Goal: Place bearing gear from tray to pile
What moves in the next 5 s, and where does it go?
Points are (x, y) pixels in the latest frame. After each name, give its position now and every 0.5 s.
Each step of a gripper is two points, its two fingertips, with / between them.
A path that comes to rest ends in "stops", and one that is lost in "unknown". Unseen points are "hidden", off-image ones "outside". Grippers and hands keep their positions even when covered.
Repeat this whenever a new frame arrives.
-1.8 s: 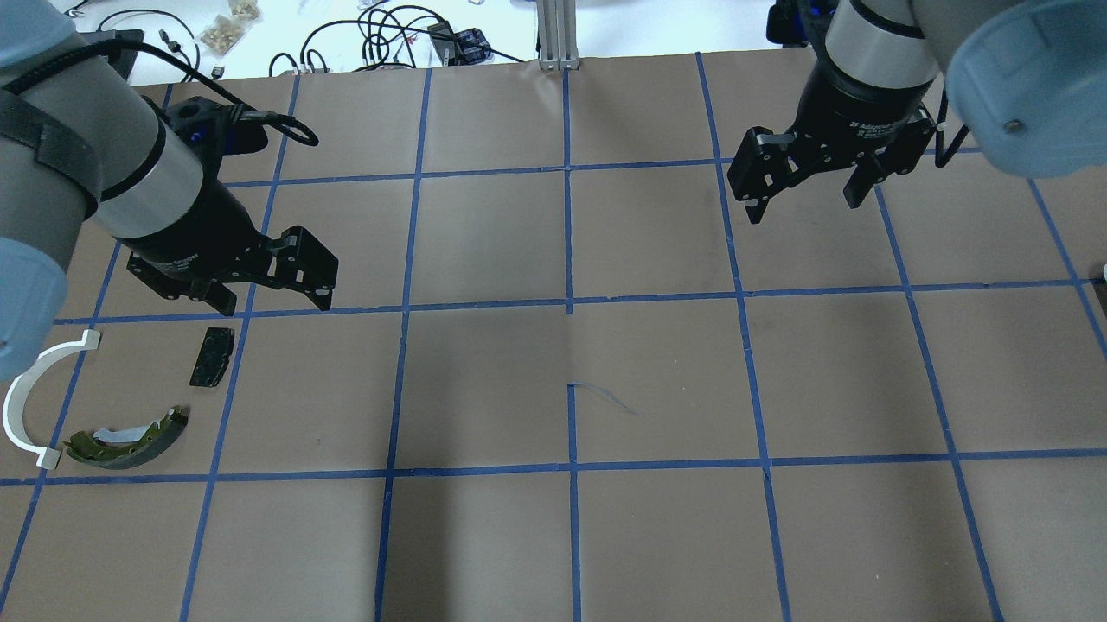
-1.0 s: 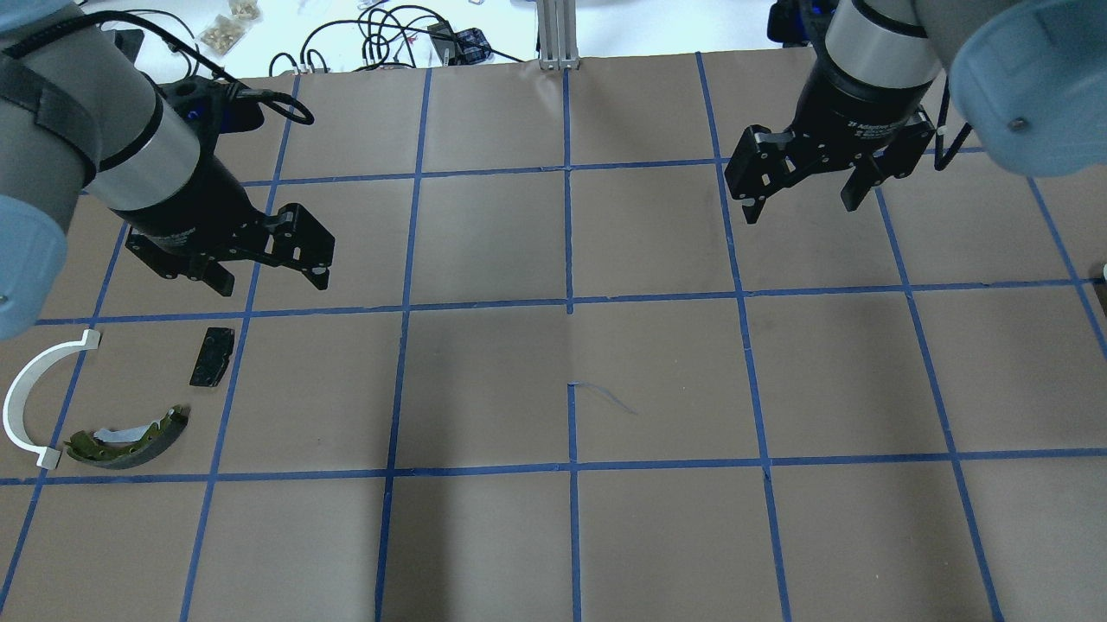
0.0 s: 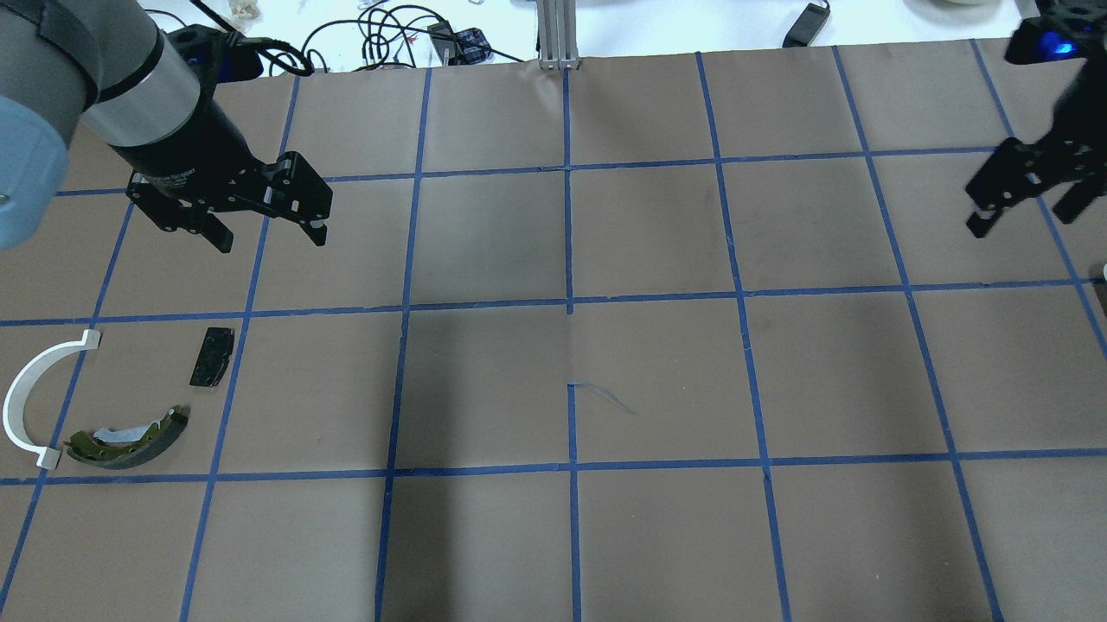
robot's right gripper: (981, 227)/(1066, 212) outside outside outside outside outside outside outside outside (1100, 279)/outside (806, 293)/(825, 293)

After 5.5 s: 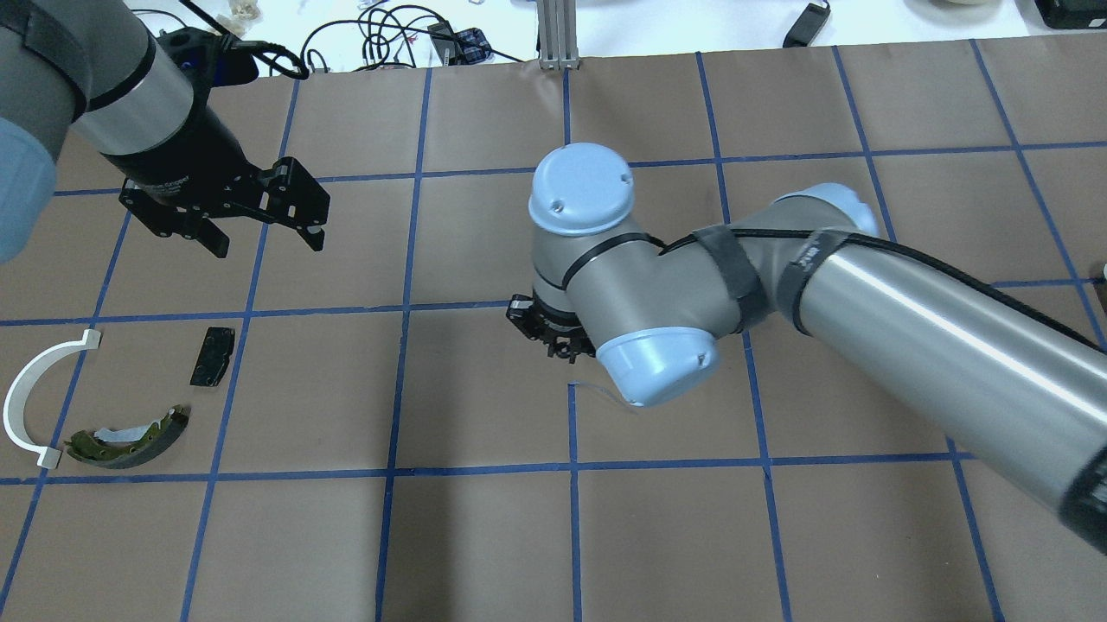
robot's left gripper: (231, 251)/(318, 244) (229, 251)/(316, 244) (229, 251)/(316, 245) (237, 257)/(322, 250) (313, 298)/(390, 300) (401, 351)/(471, 357) (420, 353)/(486, 348) (445, 359)/(508, 355) (466, 372)/(527, 369) (482, 380)/(530, 379) (497, 380)/(517, 380)
robot's right gripper: (563, 357)/(579, 361) (525, 364)/(543, 369) (570, 300)/(633, 309) (815, 260)/(889, 256) outside outside outside outside outside outside outside

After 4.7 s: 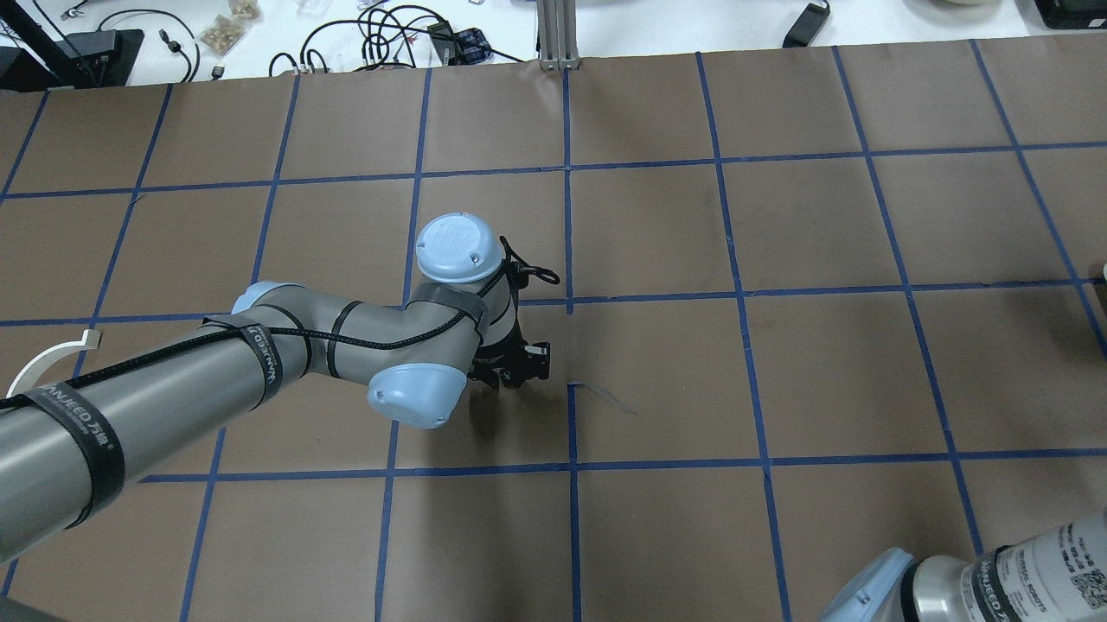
small black bearing gear: (514, 375) hidden hidden hidden hidden hidden hidden hidden hidden (166, 368) (166, 368)
robot's left gripper: (494, 384)/(522, 384) (493, 372)/(512, 372) (432, 314)/(451, 313) (303, 283)/(323, 284) (195, 323)/(215, 325) (153, 357)/(171, 359) (148, 369)/(165, 371) (154, 370)/(171, 373) (136, 359)/(180, 366) (143, 301)/(203, 310) (286, 262)/(350, 263)
robot's right gripper: outside outside outside (1029, 266)/(1041, 265) (769, 276)/(780, 277) (573, 327)/(583, 330) (508, 341)/(532, 349) (561, 274)/(627, 283) (714, 222)/(791, 220) (772, 211)/(862, 207) (774, 187)/(868, 182)

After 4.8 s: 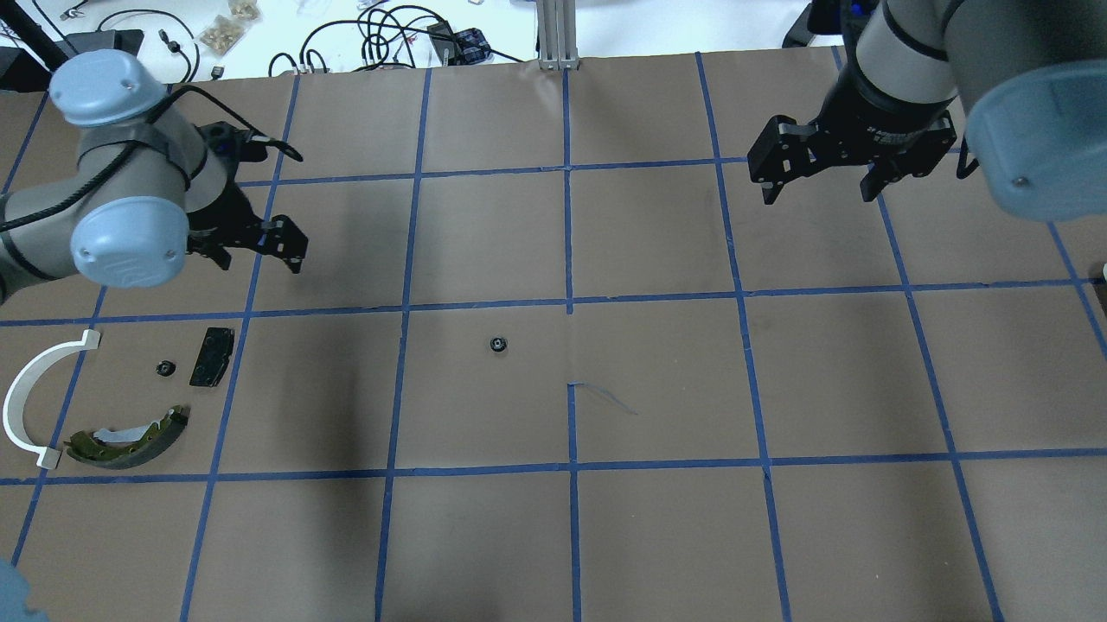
robot's left gripper: (232, 266)/(296, 269) (389, 274)/(452, 277) (445, 309)/(505, 316) (457, 326)/(516, 334) (465, 336)/(521, 342) (470, 340)/(520, 346) (478, 344)/(510, 348) (477, 334)/(492, 335) (393, 287)/(409, 286) (234, 277)/(250, 276) (115, 317)/(129, 318)
robot's right gripper: (771, 198)/(863, 193) (775, 197)/(868, 190) (773, 212)/(864, 204) (771, 213)/(862, 205) (770, 219)/(859, 211) (771, 227)/(859, 216) (768, 219)/(855, 209) stops

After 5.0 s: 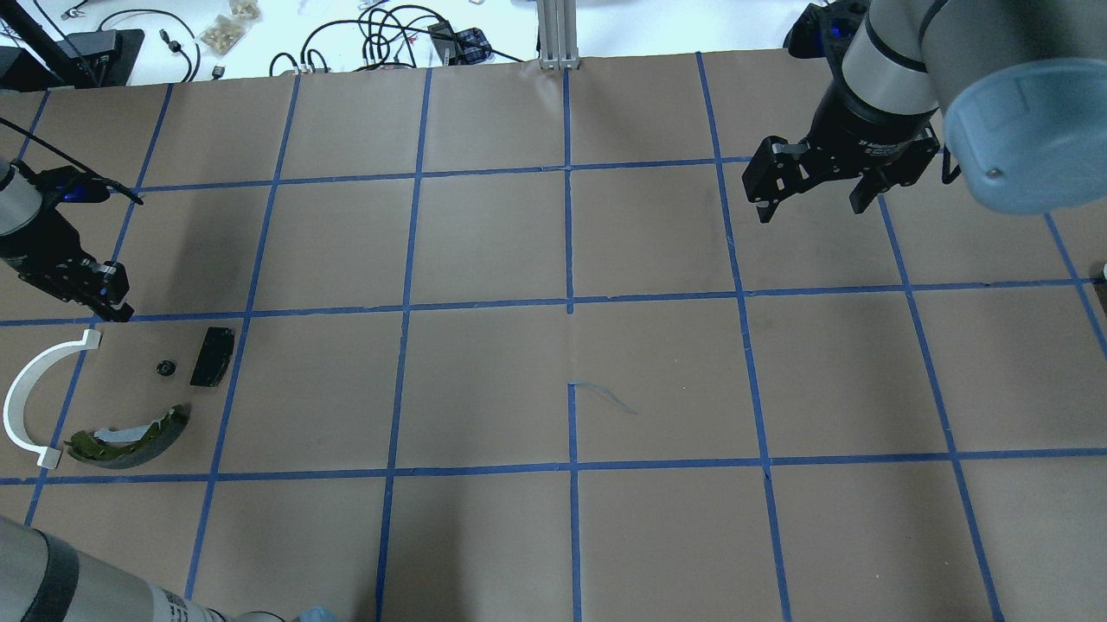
robot's left gripper: (116, 316)/(130, 317) (124, 337)/(137, 338) (138, 353)/(151, 354) (138, 364)/(151, 364) (138, 367)/(151, 367) (121, 363)/(158, 365) (97, 324)/(152, 326) (133, 222)/(198, 223) (222, 164)/(297, 166) (287, 198)/(366, 208) (262, 223)/(342, 232)

